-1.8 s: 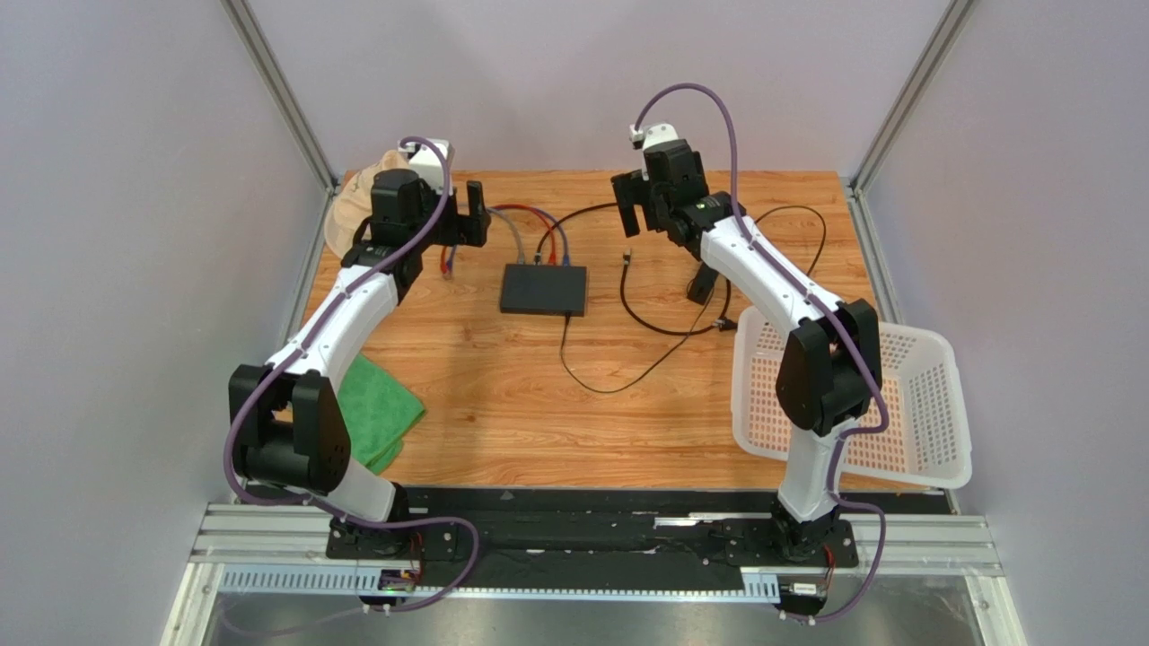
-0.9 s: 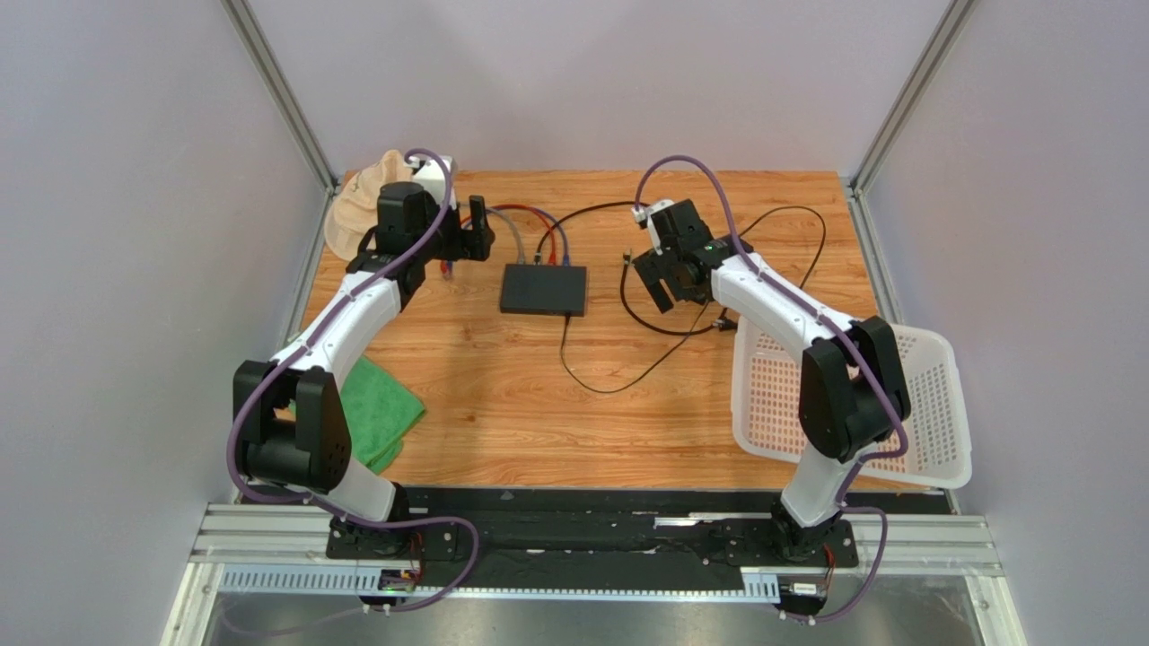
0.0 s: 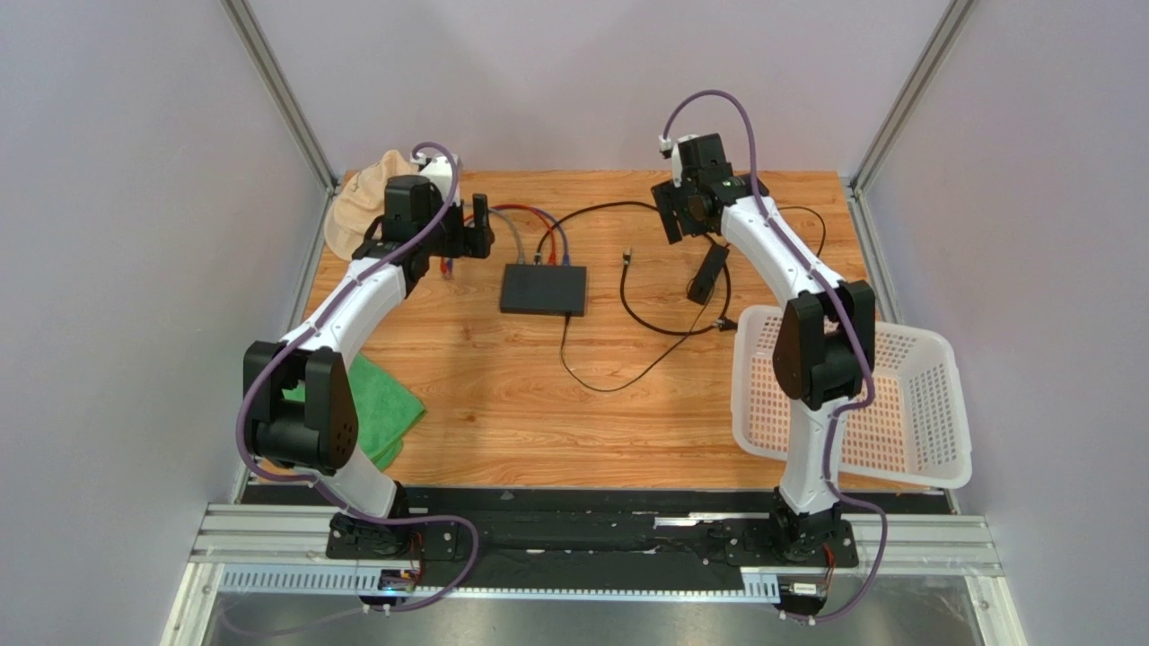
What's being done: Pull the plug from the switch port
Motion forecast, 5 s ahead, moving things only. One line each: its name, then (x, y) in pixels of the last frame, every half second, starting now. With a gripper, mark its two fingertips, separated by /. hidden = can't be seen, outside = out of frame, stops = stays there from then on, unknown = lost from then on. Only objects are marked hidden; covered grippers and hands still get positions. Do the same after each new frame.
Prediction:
black network switch: (542, 289) (542, 289) (542, 289) (542, 289) (542, 289) (544, 291) (554, 302) (572, 331) (583, 359) stops
red ethernet cable: (501, 222) (501, 222) (501, 222) (501, 222) (501, 222) (499, 224) (489, 236) (476, 276) (474, 316) stops
blue ethernet cable: (508, 224) (508, 224) (508, 224) (508, 224) (508, 224) (507, 226) (496, 239) (485, 277) (485, 314) stops
grey ethernet cable: (474, 230) (474, 230) (474, 230) (474, 230) (474, 230) (473, 232) (467, 245) (458, 280) (456, 312) stops
robot's left gripper: (448, 233)/(489, 236) (417, 245)/(454, 242) (488, 261)/(492, 261) (493, 267)/(501, 266) (496, 243)/(508, 242) (516, 262)/(526, 261) (516, 276)/(524, 275) (531, 335)/(536, 334) (536, 352)/(545, 352) (531, 311)/(544, 312) (551, 324)/(551, 324)
robot's right gripper: (677, 234)/(712, 221) (603, 251)/(635, 236) (588, 266)/(617, 252) (574, 265)/(606, 254) (572, 285)/(601, 273) (579, 310)/(604, 293) (580, 309)/(604, 293) (579, 278)/(595, 267) (583, 284)/(607, 269) (644, 330)/(673, 311) (648, 358)/(678, 343)

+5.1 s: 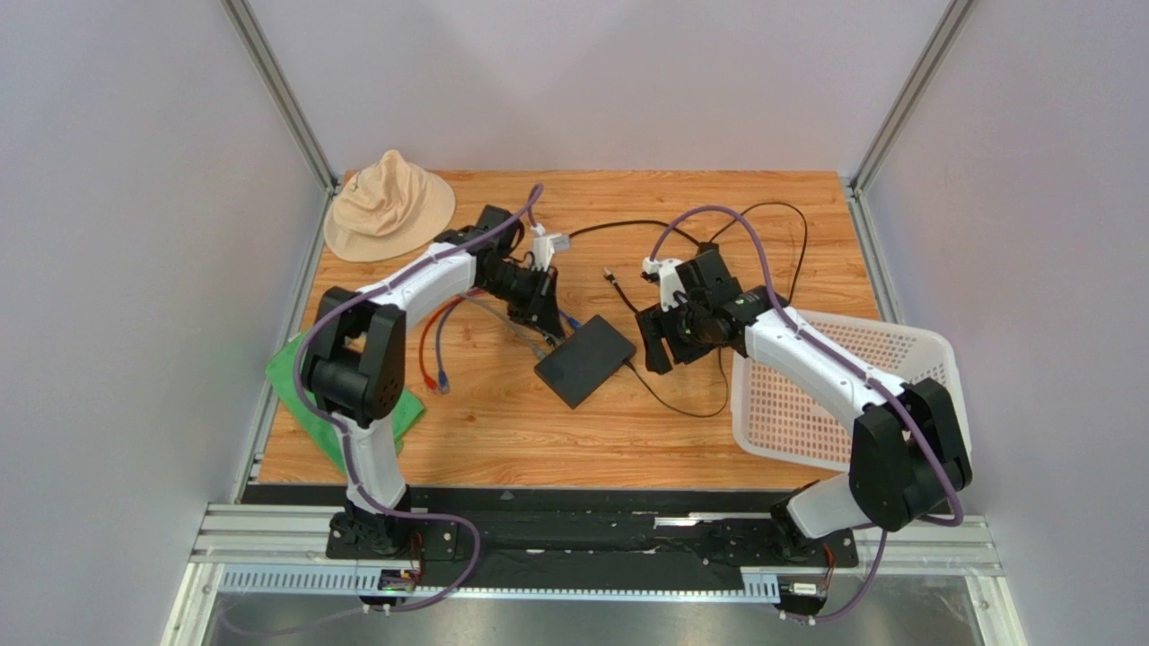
robot's left gripper: (565, 338)/(565, 338) (572, 360)/(572, 360) (575, 359)/(575, 359) stops
robot's right gripper: (648, 367)/(676, 352) (632, 367)/(655, 356) (628, 366)/(646, 357) (623, 371)/(637, 362) (628, 368)/(630, 366) (626, 371)/(626, 371) (628, 371)/(628, 371) (625, 378)/(626, 378) stops

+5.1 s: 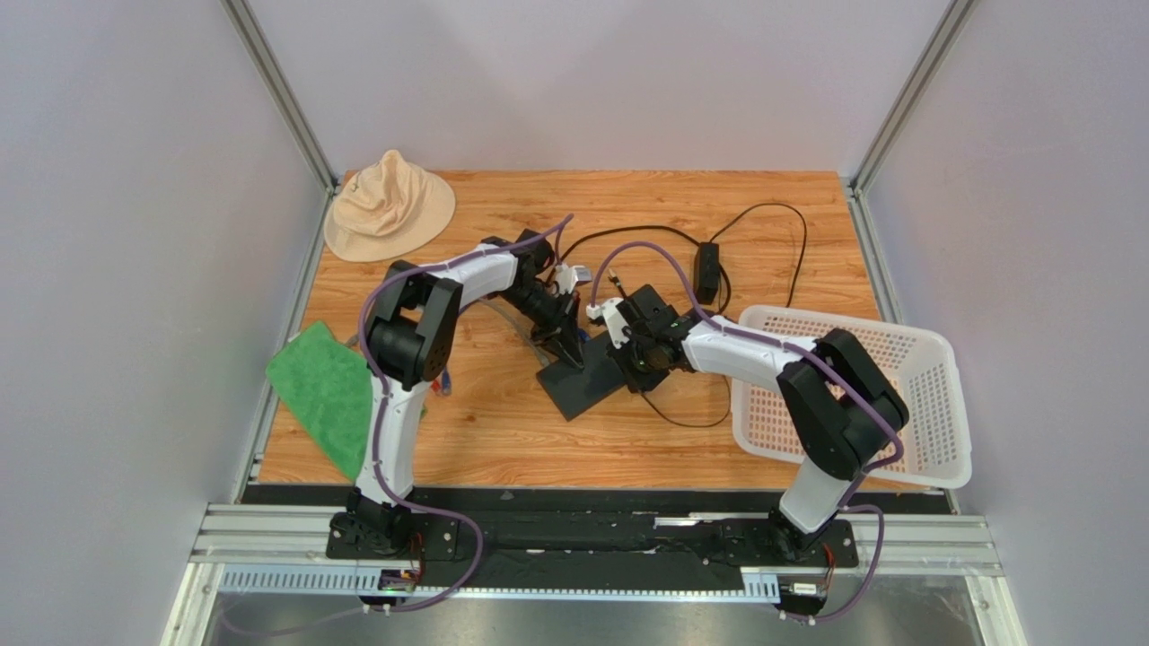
black network switch: (585, 375) (592, 382) (561, 349) (558, 348) (562, 357) (566, 362) (578, 374) (575, 364) stops
robot's left gripper: (582, 366)/(582, 366) (584, 364)/(584, 364) (568, 338)/(568, 338) (570, 339)/(570, 339) (565, 351)/(565, 351) (566, 357)/(566, 357) (562, 356)/(562, 356) (510, 296)/(521, 297) (498, 299)/(510, 301) (489, 308)/(507, 312) (490, 328)/(512, 331)
robot's right gripper: (633, 388)/(633, 388) (642, 395)/(642, 395) (607, 358)/(607, 358) (604, 358)/(604, 358) (608, 372)/(608, 372) (613, 379)/(613, 378) (642, 404)/(642, 404) (610, 331)/(610, 331) (695, 280)/(695, 279) (706, 221)/(752, 209) (593, 280)/(625, 258)

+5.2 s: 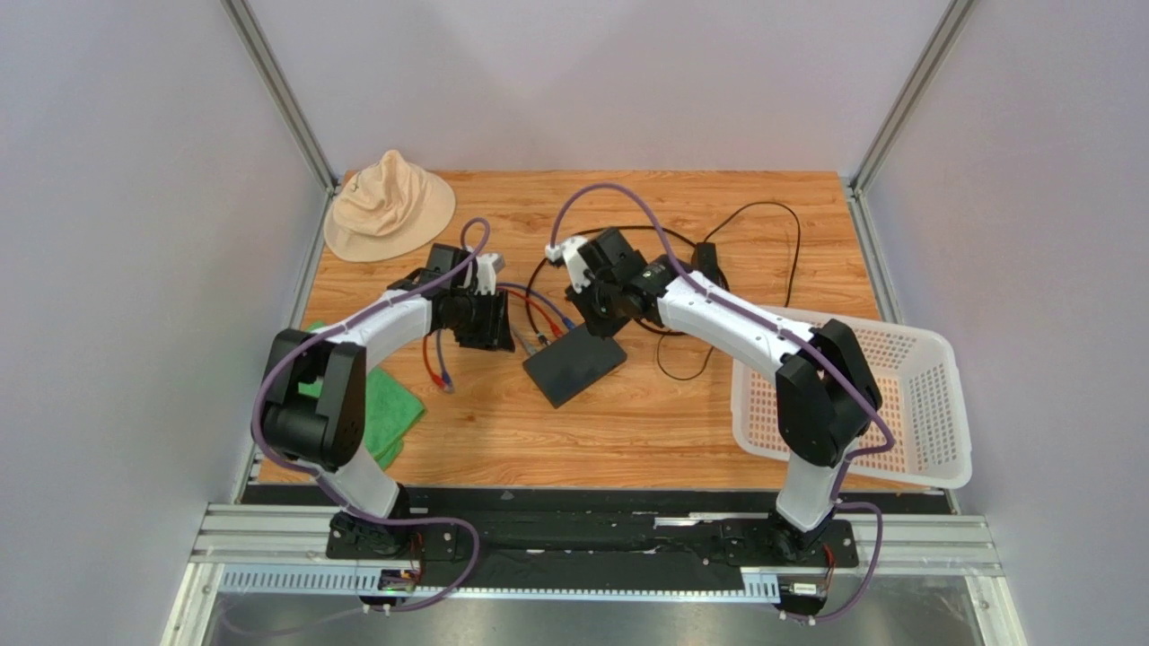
black network switch: (574, 362) (574, 362) (579, 357) (593, 346) (604, 347) (605, 348) (605, 348) (601, 345) stops
red ethernet cable: (478, 316) (478, 316) (478, 316) (478, 328) (478, 346) (478, 350) (478, 350) (476, 360) (480, 387) (492, 404) (495, 406)
blue ethernet cable: (488, 312) (488, 312) (488, 313) (488, 325) (487, 342) (488, 345) (488, 345) (484, 354) (475, 378) (478, 393) (480, 395)
grey ethernet cable: (452, 312) (452, 312) (454, 312) (461, 315) (469, 321) (470, 321) (470, 321) (467, 323) (463, 330) (465, 336) (467, 339)
black ethernet cable: (632, 280) (632, 280) (631, 279) (628, 279) (624, 280) (621, 282) (621, 282) (615, 285) (597, 291) stops
black power adapter with thin cord: (706, 273) (706, 273) (706, 273) (706, 273) (706, 273) (706, 273) (706, 273) (702, 274) (689, 276) (677, 276) (676, 276)
robot's left gripper: (498, 346)/(513, 347) (524, 354)/(527, 354) (535, 358)/(535, 358) (553, 353)/(553, 353) (569, 362)/(569, 362) (535, 294)/(553, 296) (549, 282)/(560, 282) (556, 308)/(566, 304) (547, 327)/(558, 324) stops
robot's right gripper: (594, 329)/(596, 327) (624, 375)/(624, 375) (632, 352)/(632, 352) (638, 330)/(638, 330) (645, 324)/(645, 324) (634, 312)/(648, 302) (622, 328)/(657, 302) (614, 356)/(641, 345) (591, 321)/(611, 312) (587, 298)/(608, 284) (582, 282)/(589, 277)

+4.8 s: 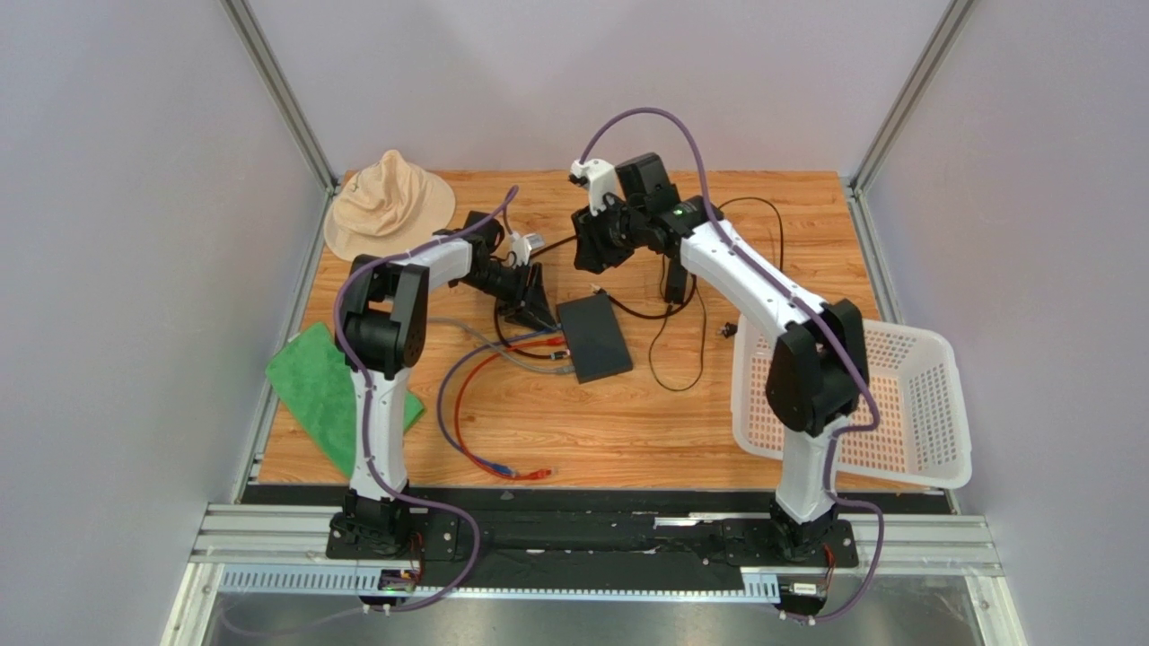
black network switch: (592, 337) (604, 347) (605, 348) (605, 348) (607, 350) (614, 352) stops
red ethernet cable: (492, 404) (497, 409) (497, 409) (497, 409) (499, 411) (505, 413) stops
robot's left gripper: (548, 330)/(557, 327) (559, 336)/(568, 333) (560, 335)/(569, 333) (562, 336)/(572, 334) (565, 335)/(575, 334) (575, 335)/(575, 335) (570, 336)/(575, 335) (579, 335)/(585, 334) stops
robot's right gripper: (579, 264)/(591, 255) (593, 308)/(593, 308) (602, 326)/(602, 326) stops

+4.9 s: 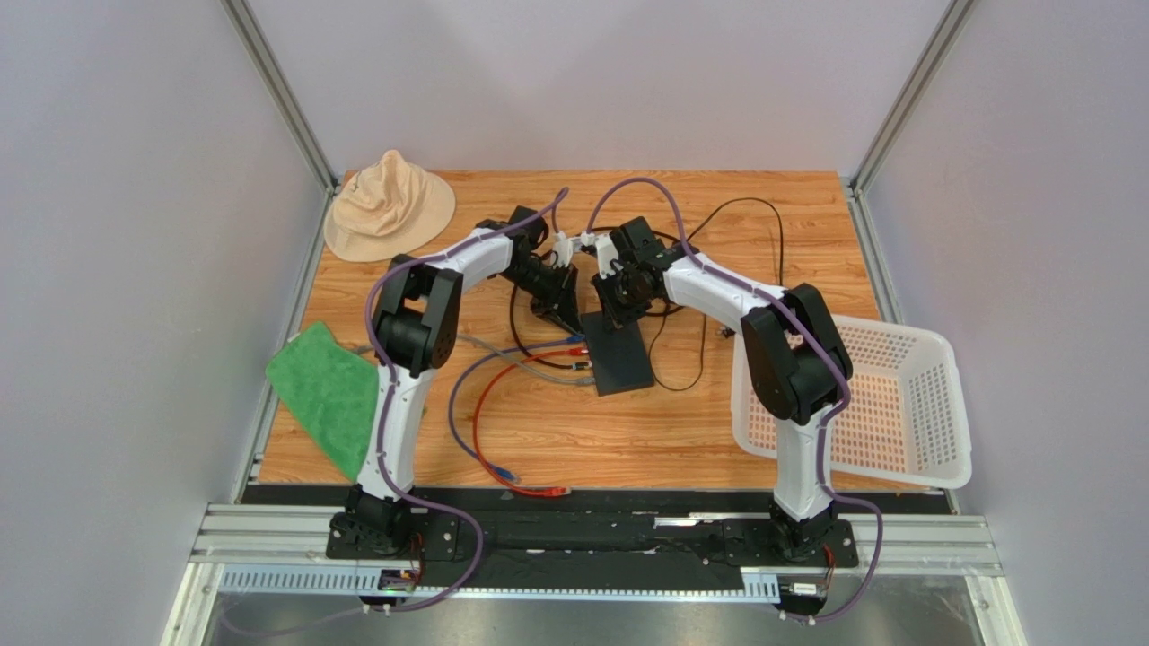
red ethernet cable: (512, 418) (513, 422) (515, 427) (515, 427) (521, 431) (530, 437) stops
blue ethernet cable: (492, 398) (492, 400) (492, 405) (492, 406) (495, 411) (502, 419) stops
grey ethernet cable: (476, 350) (478, 352) (478, 357) (478, 357) (482, 363) (495, 370) stops
robot's left gripper: (582, 335)/(583, 335) (580, 336)/(580, 336) (562, 343)/(569, 343) (570, 346)/(577, 343) (575, 347)/(579, 345) (595, 353)/(595, 353) stops
robot's right gripper: (606, 329)/(606, 329) (606, 330)/(606, 330) (604, 331)/(604, 331) (604, 332)/(604, 332) (604, 333)/(604, 333) (600, 332)/(600, 332) (591, 345)/(624, 323) (604, 376)/(638, 350) (598, 376)/(630, 351) stops

